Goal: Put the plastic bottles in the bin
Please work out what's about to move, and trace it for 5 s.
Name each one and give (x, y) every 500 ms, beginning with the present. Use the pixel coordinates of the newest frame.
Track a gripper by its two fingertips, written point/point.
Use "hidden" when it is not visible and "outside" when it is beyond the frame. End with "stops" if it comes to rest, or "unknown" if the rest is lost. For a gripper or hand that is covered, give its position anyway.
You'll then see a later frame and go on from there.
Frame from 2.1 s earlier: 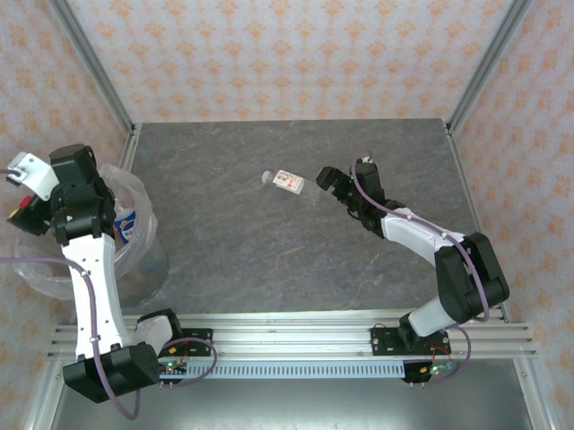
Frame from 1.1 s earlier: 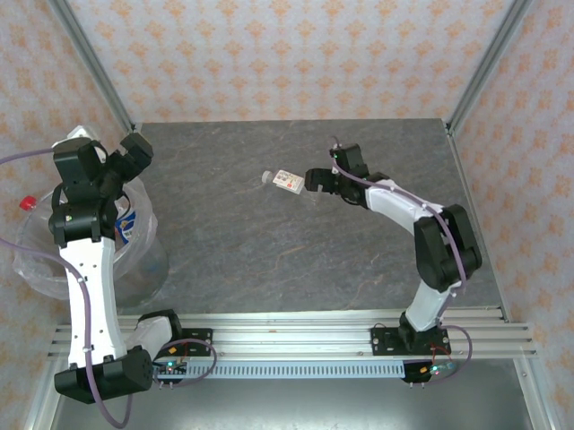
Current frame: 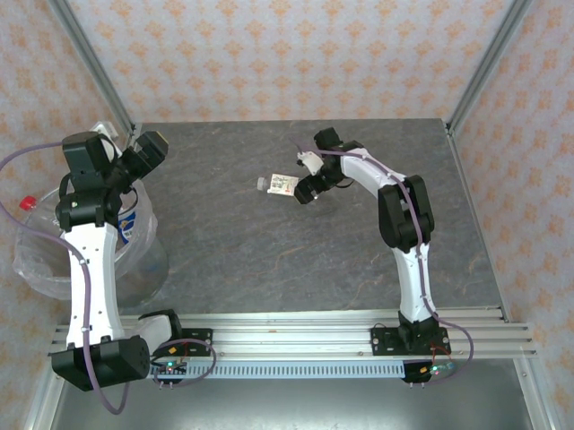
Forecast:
clear bottle with white cap: (288, 186) (287, 186) (286, 185) (286, 186) (288, 171) (282, 160) (274, 150) (267, 153) (263, 153) (244, 152) (213, 152)
robot's left gripper: (133, 163)/(159, 141) (135, 163)/(160, 141) (137, 166)/(162, 144) (140, 165)/(165, 144) (161, 165)/(187, 146) (223, 159)/(249, 148) (244, 162)/(270, 151) (250, 157)/(272, 148) (253, 155)/(267, 150) (240, 150)/(255, 145) (199, 146)/(217, 141)
robot's right gripper: (300, 198)/(320, 185) (294, 203)/(312, 188) (291, 204)/(306, 188) (295, 207)/(309, 193) (298, 200)/(311, 188) (287, 186)/(303, 176) (274, 185)/(291, 175) (265, 188)/(280, 178) (261, 189)/(279, 178) (266, 182)/(293, 171) (318, 156)/(346, 164)

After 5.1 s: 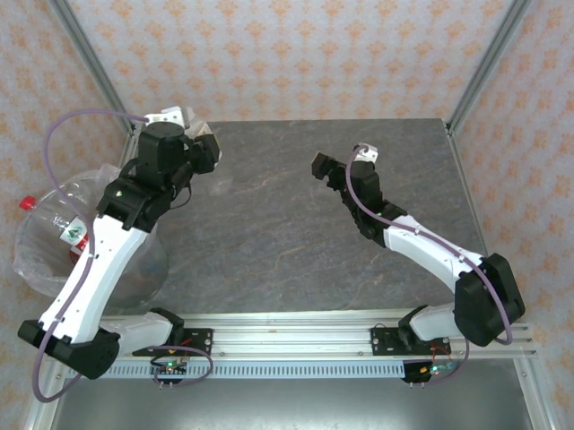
clear bottle with white cap: (206, 152) (127, 161) (78, 185) hidden hidden hidden hidden (75, 265) stops
bottle with red cap and red label: (75, 231) (75, 231) (75, 231) hidden hidden hidden hidden hidden (100, 245) stops
robot's left gripper: (190, 144)/(209, 140) (110, 151)/(135, 146) (55, 179)/(81, 170) (42, 208)/(65, 199) (48, 227)/(75, 217) (49, 215)/(96, 196) (118, 180)/(157, 168) (175, 157)/(204, 150) (190, 174)/(224, 175) (181, 198)/(213, 198) (176, 197)/(207, 196)
robot's right gripper: (322, 156)/(350, 166) (324, 158)/(352, 170) (321, 155)/(348, 168) (321, 156)/(349, 168) (320, 156)/(348, 166) (319, 156)/(348, 166) (320, 157)/(349, 167) (339, 162)/(368, 173) (375, 173)/(405, 186) (401, 185)/(431, 199) (397, 194)/(427, 205)

